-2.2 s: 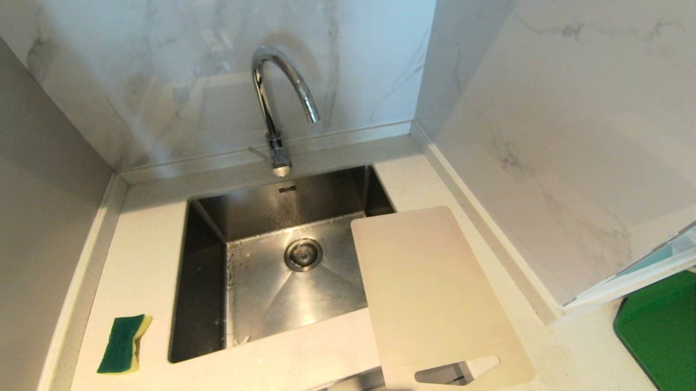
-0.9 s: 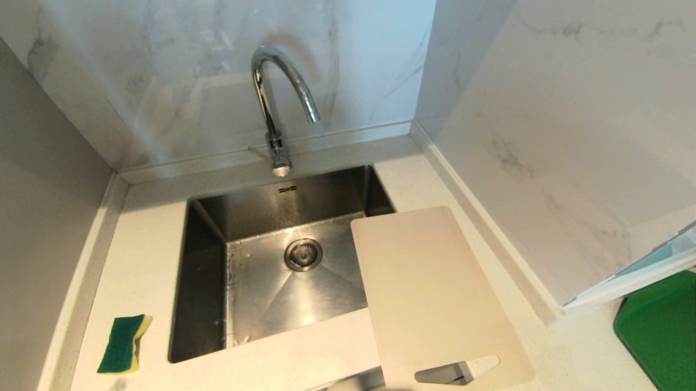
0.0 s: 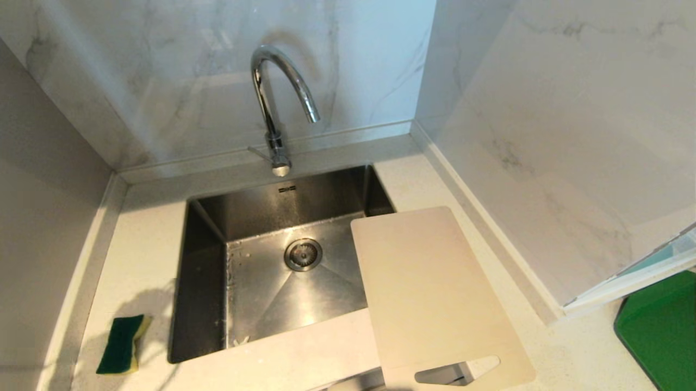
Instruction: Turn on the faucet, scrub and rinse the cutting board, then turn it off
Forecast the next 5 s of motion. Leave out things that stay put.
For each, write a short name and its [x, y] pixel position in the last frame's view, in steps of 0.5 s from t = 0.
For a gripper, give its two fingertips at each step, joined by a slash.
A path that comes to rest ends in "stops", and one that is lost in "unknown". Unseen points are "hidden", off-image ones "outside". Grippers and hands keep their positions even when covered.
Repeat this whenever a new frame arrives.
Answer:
robot's left gripper: outside [118, 126]/[119, 127] [205, 137]/[206, 137] [232, 129]/[233, 128] [248, 132]/[249, 132] [252, 142]/[253, 142] [252, 147]/[253, 147] [239, 142]/[260, 137] [221, 140]/[256, 129] [217, 151]/[257, 137] [220, 157]/[260, 141]

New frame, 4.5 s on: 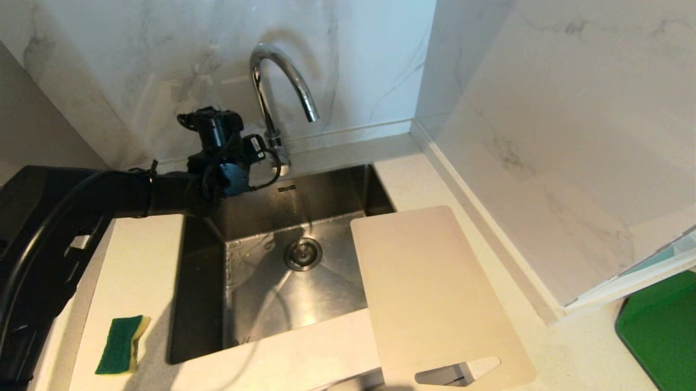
robot's left gripper: [217, 151]/[257, 137] [220, 157]/[261, 142] [219, 166]/[259, 149] [220, 180]/[259, 161] [218, 186]/[258, 167] [212, 169]/[253, 149] [195, 151]/[242, 131] [195, 148]/[242, 128] [215, 150]/[257, 130] [220, 160]/[261, 144] [219, 173]/[259, 157]

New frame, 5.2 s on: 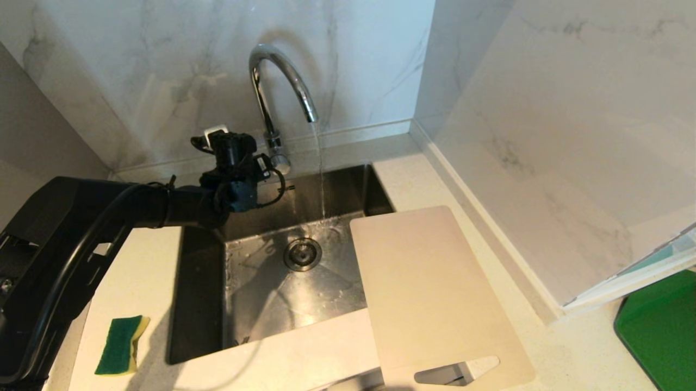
robot's left gripper: [216, 176]/[256, 160] [214, 184]/[255, 168] [214, 182]/[256, 165] [213, 169]/[256, 152] [198, 143]/[245, 123] [166, 161]/[222, 146] [117, 251]/[140, 251] [89, 359]/[90, 359] [79, 366]/[116, 363] [90, 353]/[143, 347] [97, 351]/[144, 345]

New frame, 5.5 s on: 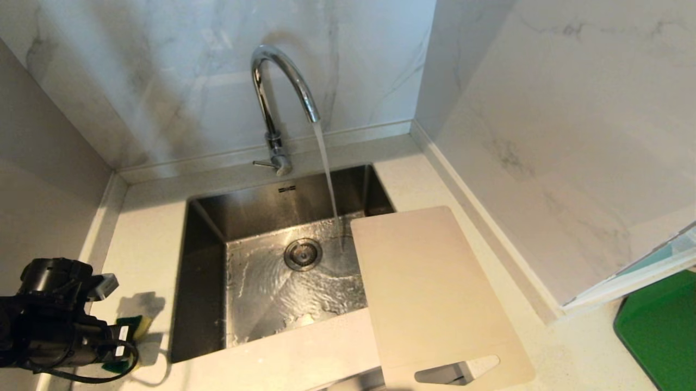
green and yellow sponge: [126, 344] [118, 325] [111, 306] hidden hidden hidden hidden hidden hidden hidden hidden
robot's left gripper: [128, 348]/[130, 348] [140, 339]/[142, 339] [118, 311]/[120, 311] [40, 286]/[42, 286] outside outside outside outside stops

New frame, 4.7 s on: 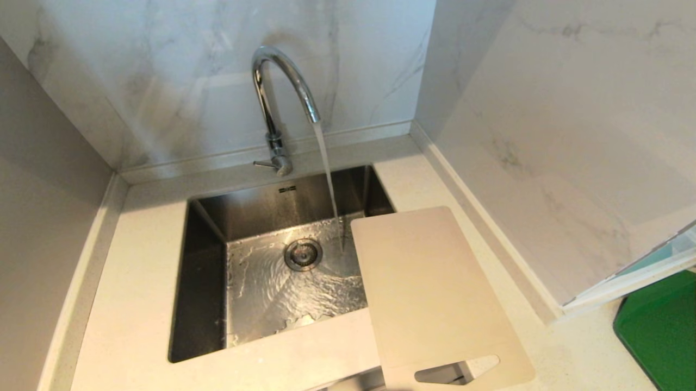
robot's right gripper: outside outside outside outside outside [674, 329]/[675, 330] [603, 382]/[604, 383] outside outside outside outside

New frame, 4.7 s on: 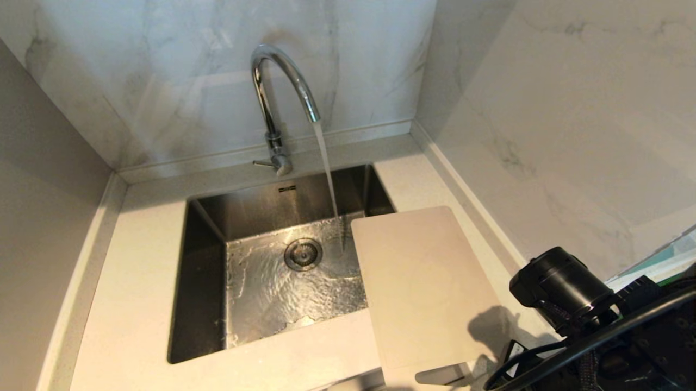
robot's right gripper: outside outside outside outside outside outside outside [451, 382]/outside [449, 381]/outside [444, 377]/outside [442, 377]/outside

